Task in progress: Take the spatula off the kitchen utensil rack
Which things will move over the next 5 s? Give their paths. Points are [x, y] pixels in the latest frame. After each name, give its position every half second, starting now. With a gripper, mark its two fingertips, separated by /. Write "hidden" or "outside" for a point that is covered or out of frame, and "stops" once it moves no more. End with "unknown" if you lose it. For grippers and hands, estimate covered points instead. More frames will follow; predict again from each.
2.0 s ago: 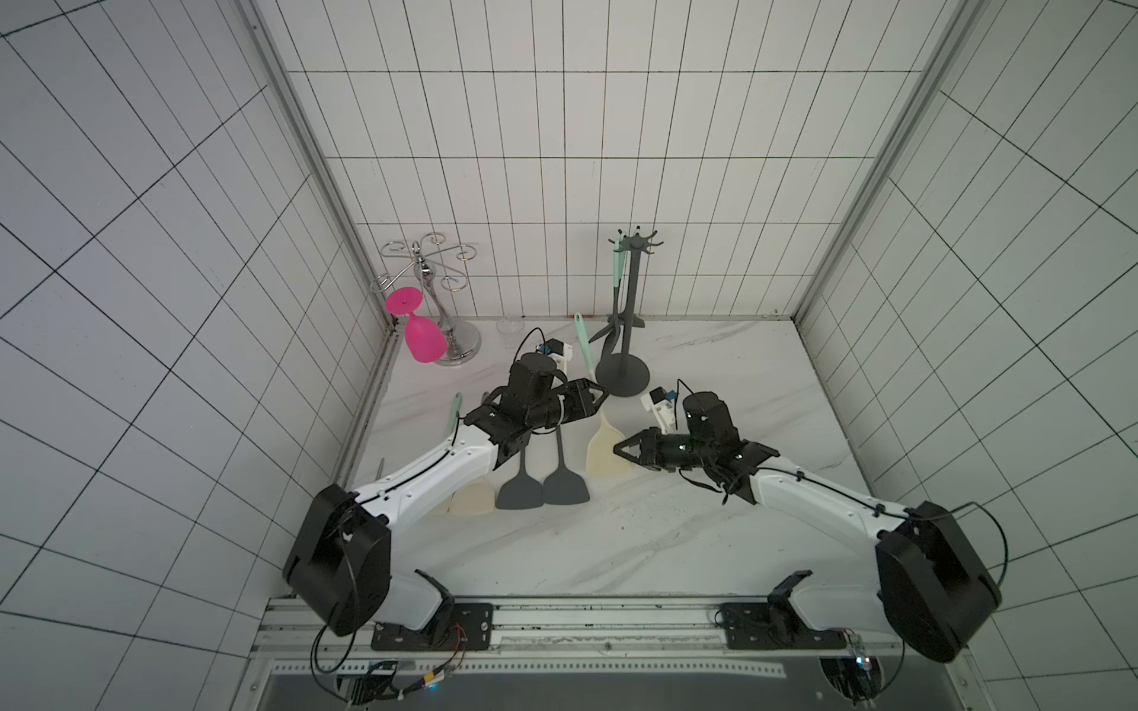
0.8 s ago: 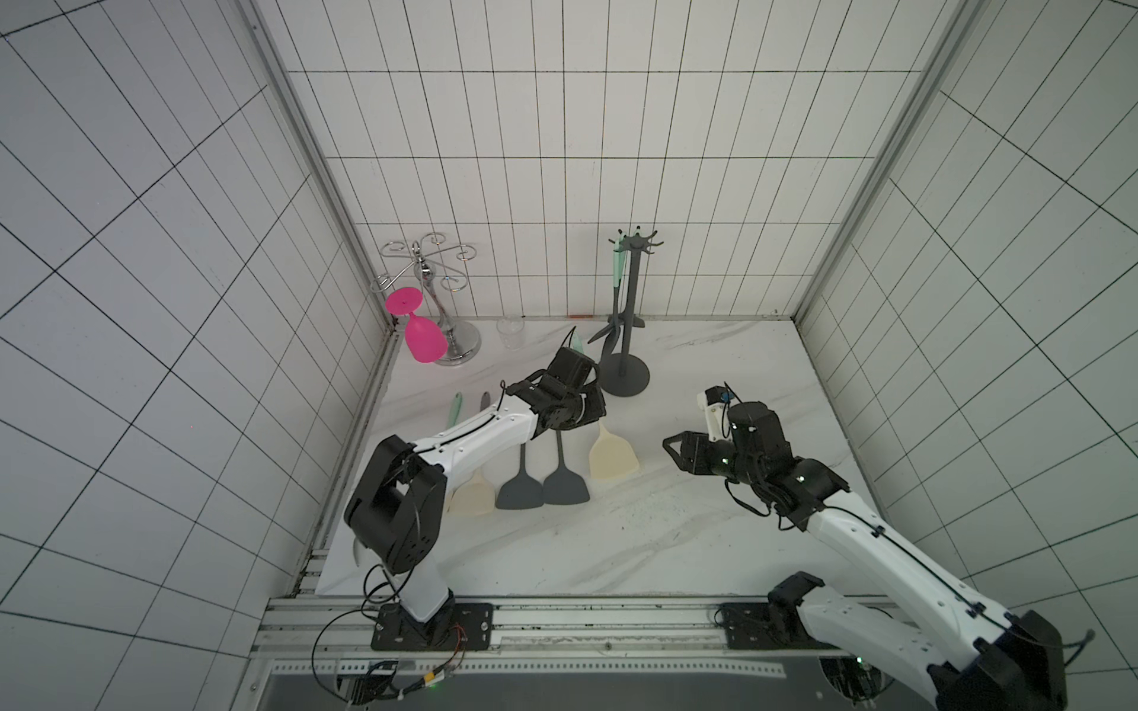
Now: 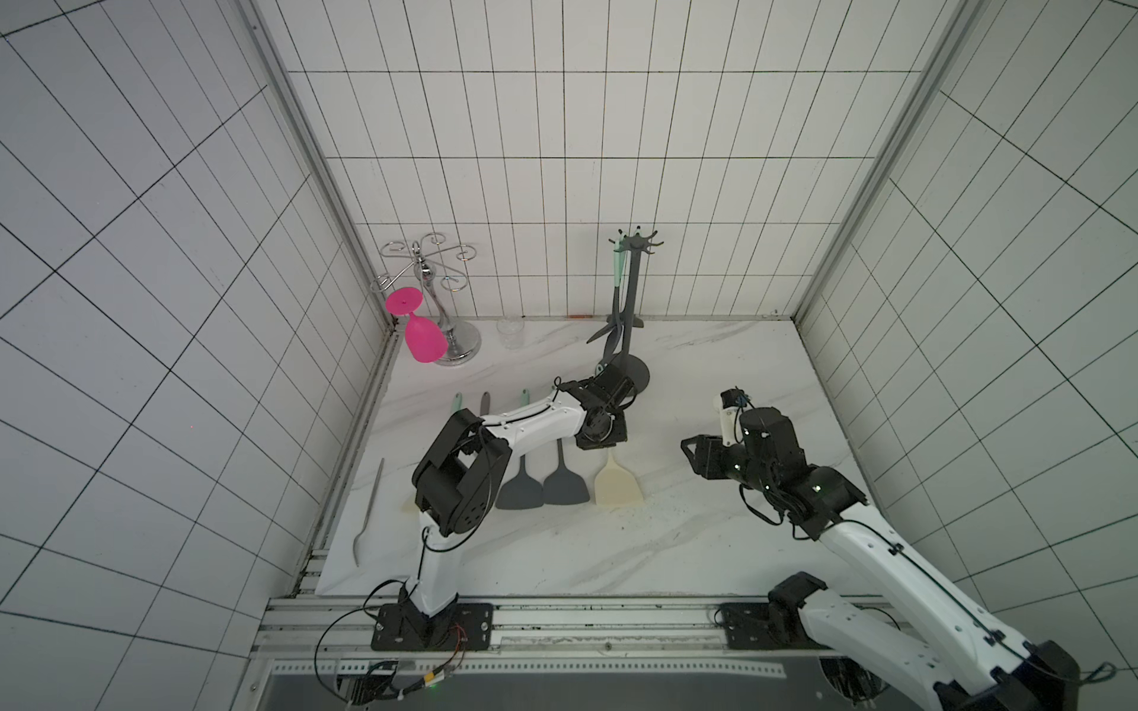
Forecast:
robot's left gripper: [609, 440]/[611, 440] [601, 442]/[602, 442] [592, 442]/[603, 441] [590, 413]/[602, 412] [565, 325]/[577, 323] [584, 273]/[595, 271] [603, 264]/[612, 262] [608, 289]/[617, 287] [611, 285]/[620, 284] [616, 288]/[625, 287] [629, 302]/[638, 301]
robot's right gripper: [682, 445]/[703, 445] [681, 446]/[702, 446] [679, 447]/[700, 448] [674, 430]/[695, 430] [657, 331]/[679, 333] [645, 260]/[669, 265] [661, 249]/[685, 255] [672, 248]/[695, 254] [669, 241]/[692, 247] [644, 257]/[666, 263] [667, 253]/[688, 260]

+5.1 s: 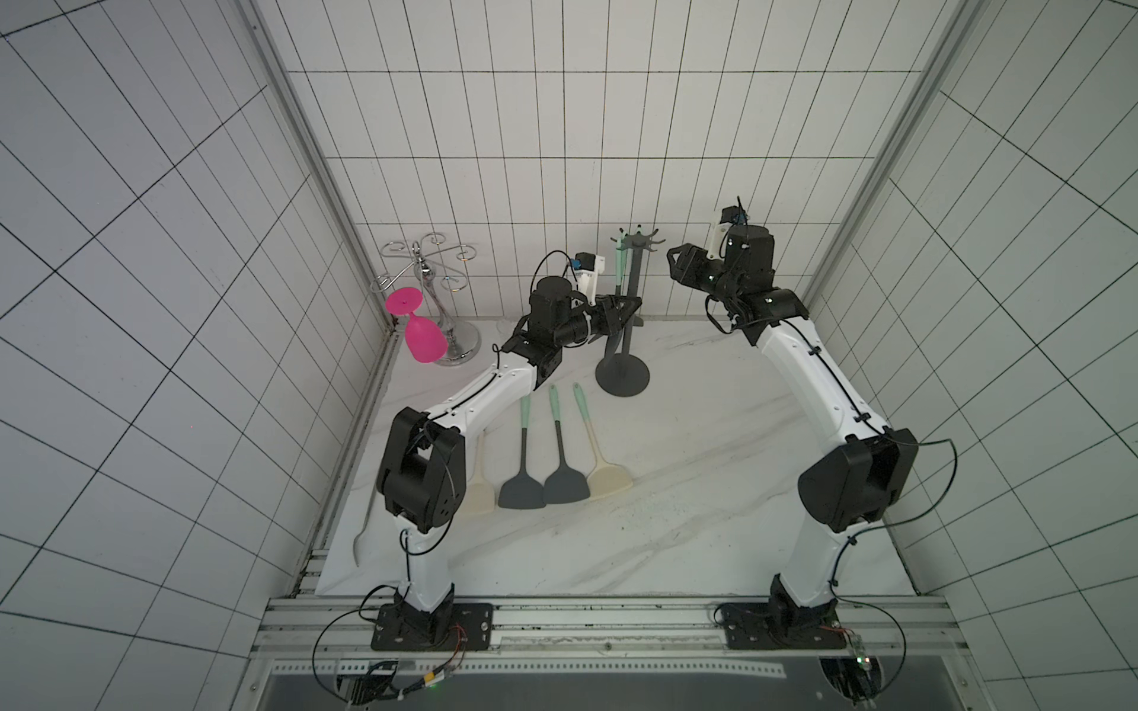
gray spatula with mint handle: [615, 309] [617, 309] [617, 309] [627, 320] [644, 328] [650, 333] [631, 338] [605, 347] [585, 401] [583, 418] [594, 423]
robot's left gripper: [631, 301]/[640, 301] [605, 289]/[614, 288] [601, 268]/[609, 266] [629, 278]/[636, 277] [665, 299]/[673, 300] [647, 290]/[649, 290] [628, 289]/[630, 289] [596, 299]/[599, 299] [577, 357]/[580, 356] [575, 365]/[578, 365] [561, 369]/[575, 365]
robot's right gripper: [670, 252]/[692, 259] [664, 239]/[688, 245] [648, 244]/[671, 249] [665, 237]/[688, 243] [671, 231]/[689, 239] [673, 229]/[692, 235] [671, 238]/[690, 245] [698, 287]/[719, 292] [616, 396]/[638, 390] [574, 414]/[594, 405] [587, 412]/[589, 411]

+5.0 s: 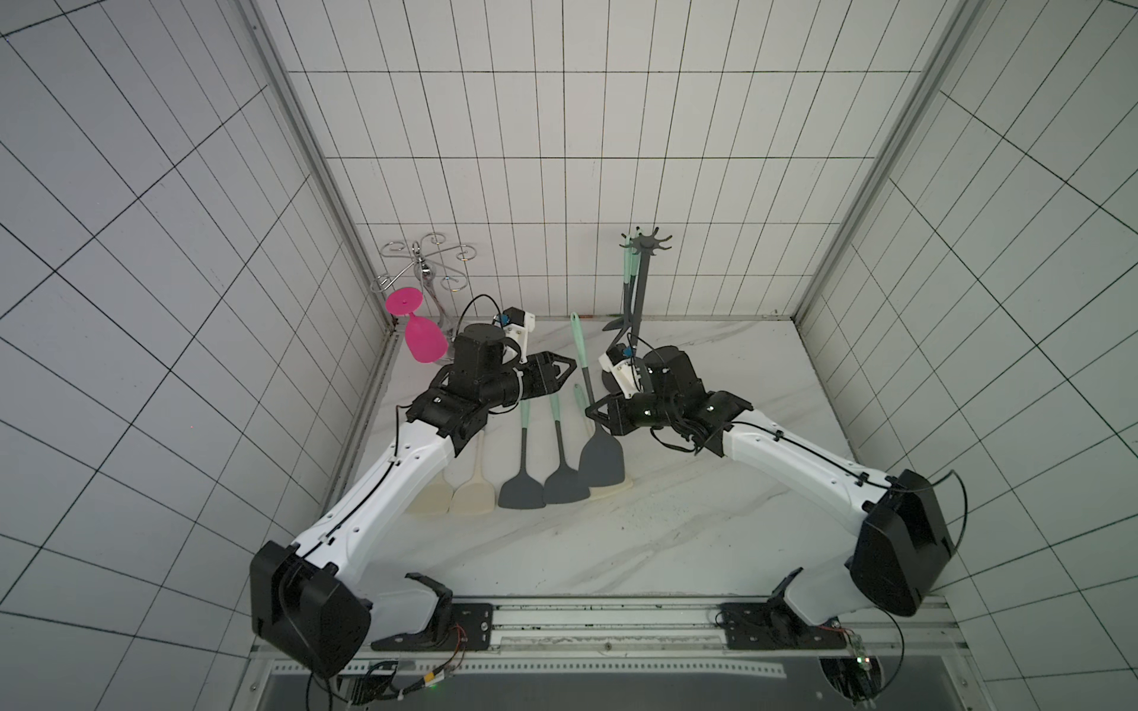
gray spatula with mint handle: [594, 423] [594, 432] [596, 439] [585, 446] [583, 447] [617, 443] [670, 448] [683, 447] [670, 443] stops
robot's left gripper: [561, 369]/[575, 365] [571, 371]/[581, 367] [582, 356]/[582, 356] [558, 369]/[560, 368] [555, 370]/[557, 369] [546, 365]/[562, 360] [533, 368]/[551, 363] [531, 375]/[549, 369] [532, 378]/[549, 372] [532, 377]/[549, 372] [555, 366]/[572, 366]
robot's right gripper: [587, 412]/[589, 411] [582, 419]/[584, 418] [581, 428]/[582, 428] [589, 410]/[607, 402] [563, 427]/[569, 423] [612, 406]/[616, 404] [697, 422]/[702, 422] [664, 417]/[668, 417] [659, 429]/[670, 429] [662, 412]/[676, 414] [673, 377]/[689, 379]

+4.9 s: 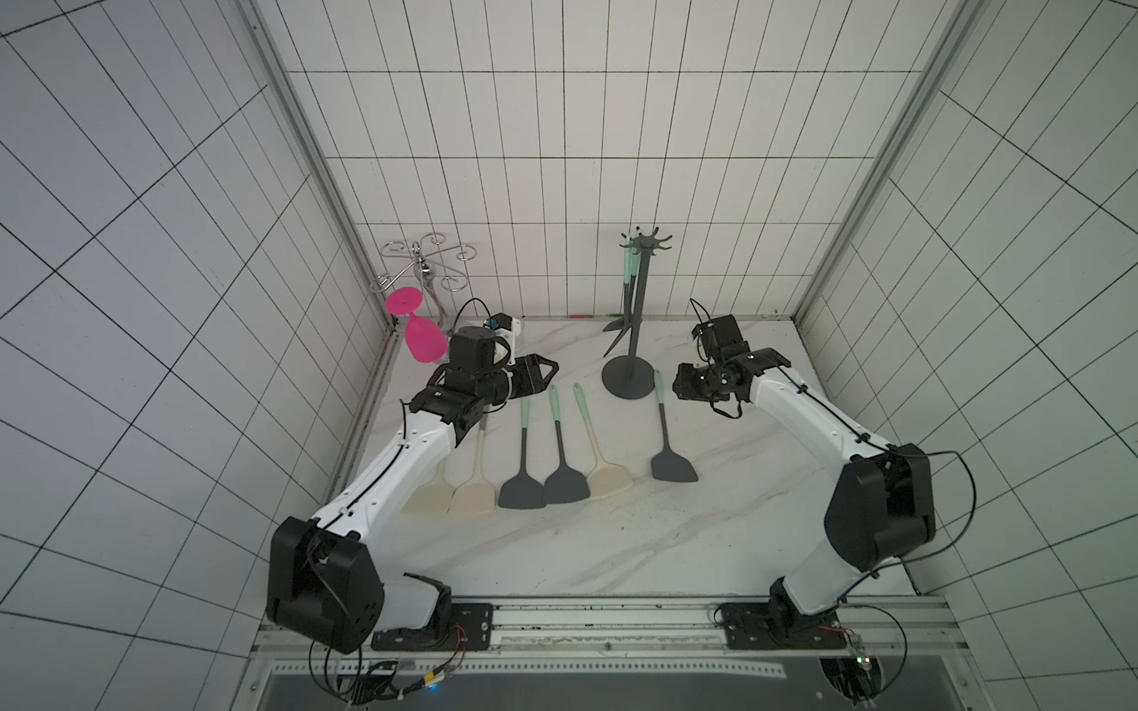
gray spatula with mint handle: [622, 308] [622, 308] [622, 308] [622, 307] [621, 306] [611, 308] [603, 311] [611, 312] [611, 312] [597, 309] [578, 303]
robot's left gripper: [541, 371]/[558, 367] [606, 303]/[623, 307] [622, 270]/[636, 273] [624, 268]/[635, 270] [624, 262]/[625, 262] [613, 265]/[614, 265] [601, 265]/[602, 265] [625, 271]/[626, 271] [621, 270]/[623, 271] [613, 269]/[614, 269] [604, 261]/[605, 262]
robot's right gripper: [674, 387]/[690, 389] [688, 276]/[705, 280] [656, 232]/[674, 235] [646, 237]/[664, 239] [644, 242]/[663, 244] [644, 253]/[663, 254] [645, 256]/[663, 258] [660, 231]/[680, 233] [644, 231]/[663, 234] [644, 236]/[663, 238] [640, 240]/[659, 241]

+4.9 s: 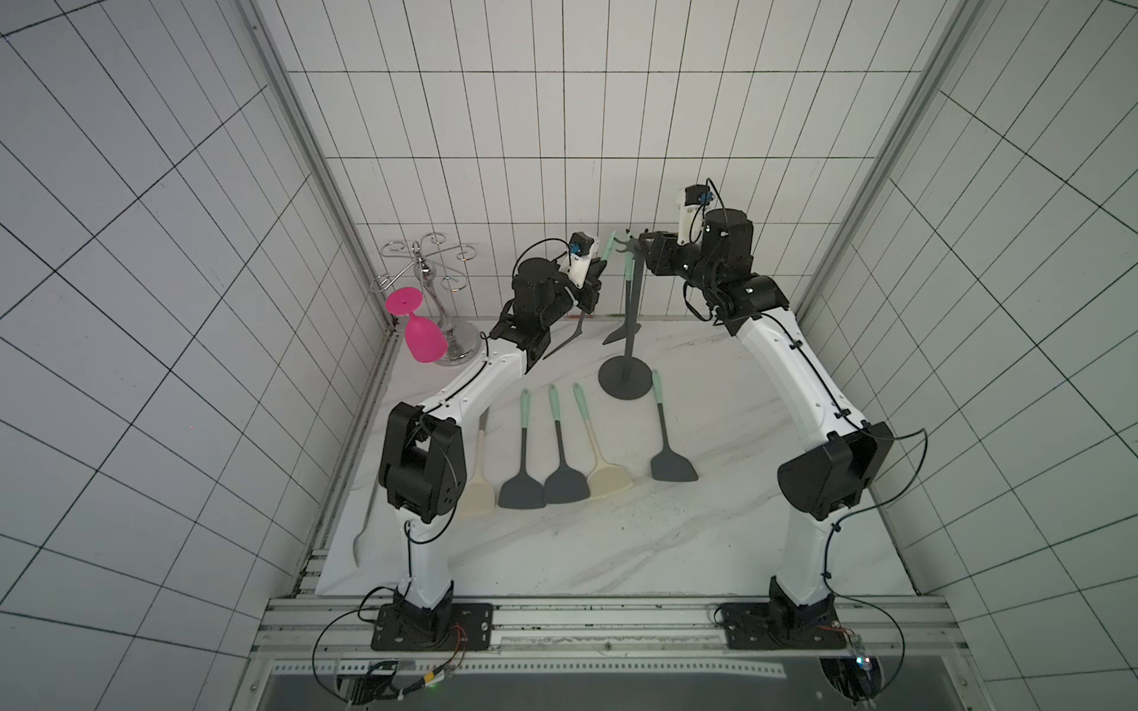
gray spatula with mint handle: [580, 306] [573, 294] [573, 319] [580, 372] [589, 408] [595, 415] [602, 419] [613, 408] [613, 412] [611, 420] [607, 421]
robot's left gripper: [605, 262]/[606, 263] [584, 248]/[585, 248] [558, 249]/[560, 249] [575, 317]/[576, 317] [575, 343]/[576, 342] [576, 346]/[577, 345] [577, 347]/[578, 347] [560, 347]/[574, 351] [586, 352]/[589, 355] [589, 342]/[592, 342] [567, 363]/[572, 361]
robot's right gripper: [640, 239]/[659, 240] [639, 243]/[659, 245] [649, 238]/[672, 241] [686, 361]/[709, 361] [636, 411]/[658, 405] [587, 419]/[611, 408] [595, 408]/[599, 406] [614, 400]/[617, 398] [596, 419]/[596, 417] [612, 406]/[628, 400] [590, 409]/[614, 395]

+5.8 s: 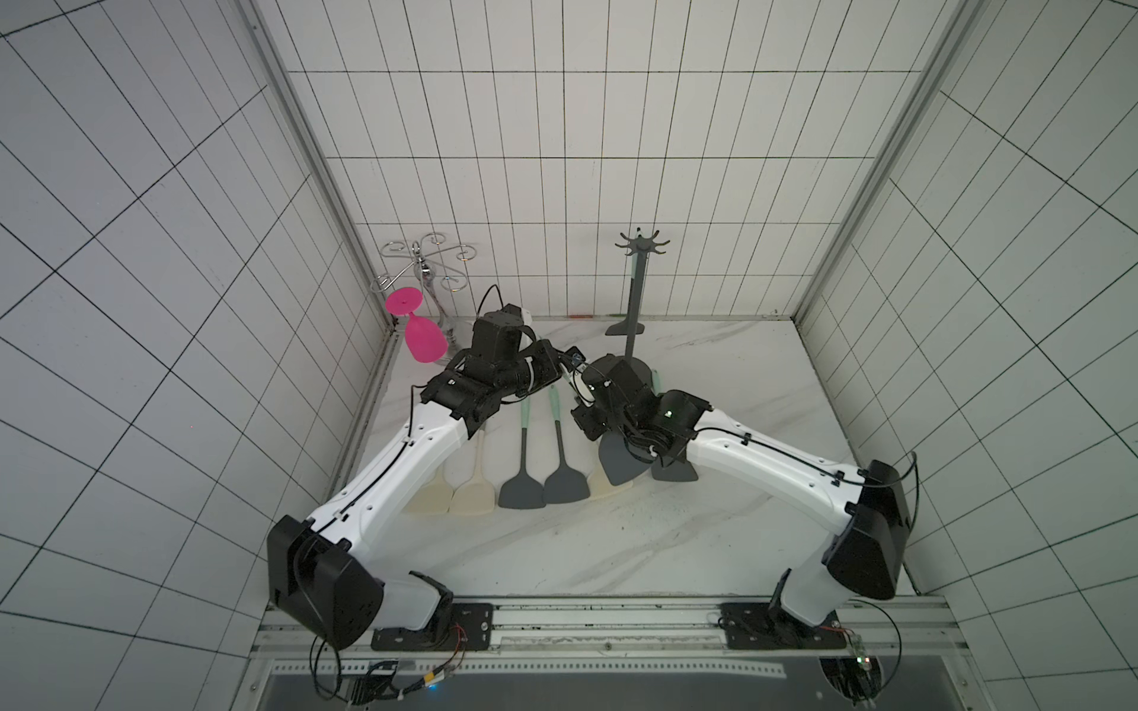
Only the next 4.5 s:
gray spatula with mint handle: [601, 423] [659, 410] [725, 437] [723, 442] [713, 442] stops
robot's left gripper: [563, 360]/[567, 358] [532, 356]/[563, 345] [528, 379]/[559, 371] [520, 383]/[549, 373] [522, 387]/[549, 377] [523, 387]/[550, 377] [526, 380]/[552, 371] [592, 309]/[618, 315] [601, 271]/[616, 277] [621, 267]/[633, 276]
robot's right gripper: [580, 398]/[583, 396] [664, 366]/[669, 364] [711, 416]/[715, 417] [710, 425]/[714, 425] [701, 423]/[704, 423] [694, 419]/[710, 423] [711, 380]/[732, 383] [690, 282]/[715, 284] [655, 222]/[680, 224] [631, 228]/[653, 228]

